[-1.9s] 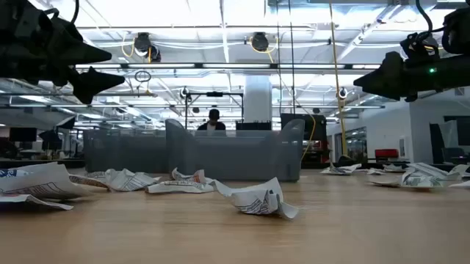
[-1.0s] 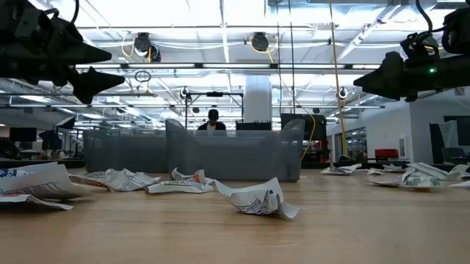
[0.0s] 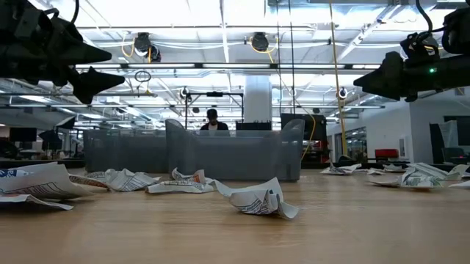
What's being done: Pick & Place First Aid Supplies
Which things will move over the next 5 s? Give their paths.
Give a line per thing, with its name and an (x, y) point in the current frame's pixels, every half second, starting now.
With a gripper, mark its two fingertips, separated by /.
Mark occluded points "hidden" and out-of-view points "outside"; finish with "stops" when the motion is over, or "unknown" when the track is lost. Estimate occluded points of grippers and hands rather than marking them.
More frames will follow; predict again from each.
robot's right gripper: (357, 77)/(365, 82) (357, 75)/(365, 83) (358, 69)/(367, 77) (355, 44)/(370, 53) (360, 30)/(379, 40) (366, 32)/(389, 38) (366, 36)/(391, 42) (392, 71)/(418, 70) (402, 114)/(424, 110) (400, 144)/(421, 140) (394, 161)/(415, 158)

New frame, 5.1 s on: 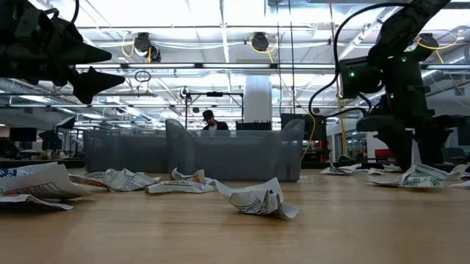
crumpled white paper packet: (439, 172) (443, 171) (442, 154) (427, 160) (423, 162) (428, 162) (414, 125) (421, 93) (374, 89) (295, 88) (252, 116)
robot's right gripper: (401, 164)/(420, 161) (413, 162)/(420, 162) (413, 149)/(418, 149) (401, 155)/(406, 154) (393, 156)/(402, 156) (399, 154)/(402, 154) (387, 121)/(387, 121) (396, 86)/(396, 86) (378, 89)/(378, 89) (278, 86)/(278, 86) (238, 112)/(238, 112)

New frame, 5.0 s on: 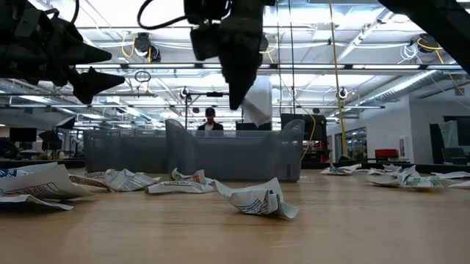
crumpled white paper packet: (253, 113) (246, 153) (236, 169) stops
white packet with green print: (413, 180) (413, 180) (413, 180) (413, 180) (413, 180) (413, 180) (413, 180) (412, 180) (410, 180) (411, 178) (413, 151)
robot's right gripper: (239, 109)/(239, 109) (237, 149)/(237, 149) (235, 119)/(233, 122) (258, 87)/(253, 93) (380, 78)/(351, 84) (424, 105)/(388, 109) (434, 144)/(396, 143) (444, 171)/(403, 167) (433, 174)/(403, 171) (439, 179)/(415, 176) (436, 164)/(435, 164)

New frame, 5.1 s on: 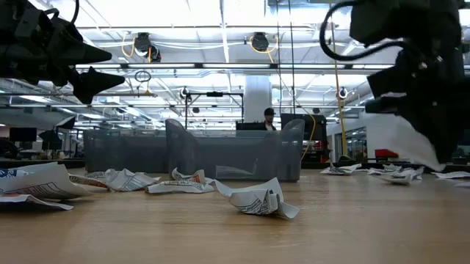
white packet with green print: (413, 144) (386, 99) (326, 77) (244, 74) (231, 113) (233, 148) (235, 166) stops
robot's right gripper: (432, 154)/(430, 154) (410, 103)/(410, 103) (347, 87)/(347, 87) (256, 81)/(256, 81) (252, 134)/(252, 134) (246, 146)/(246, 145) (244, 135)/(244, 136) (287, 91)/(282, 97) (400, 86)/(382, 94) (468, 87)/(441, 95) outside/(456, 118)

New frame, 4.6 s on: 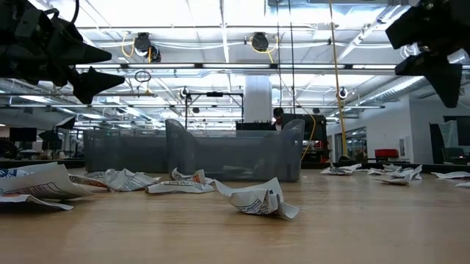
flat white paper packet: (468, 185) (467, 185) (467, 185) (465, 166) (462, 142) (447, 120) (384, 104) (322, 89) (270, 94) (248, 129) (249, 157)
robot's right gripper: outside/(445, 98) outside/(461, 128) outside/(469, 169) outside outside outside (428, 84)/(428, 84) (342, 83)/(342, 83) (277, 95)/(277, 95) (255, 149)/(255, 149) (258, 160)/(258, 160)

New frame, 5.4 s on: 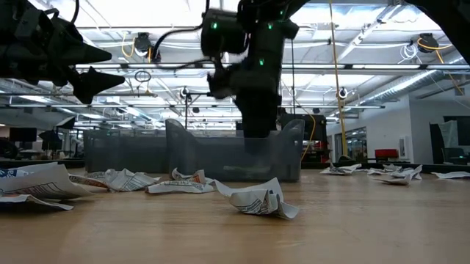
robot's right gripper: (252, 150)/(255, 150) (239, 108)/(257, 115) (278, 100)/(299, 106) (367, 101)/(386, 105) (428, 107)/(443, 108) (456, 121)/outside outside outside outside outside outside

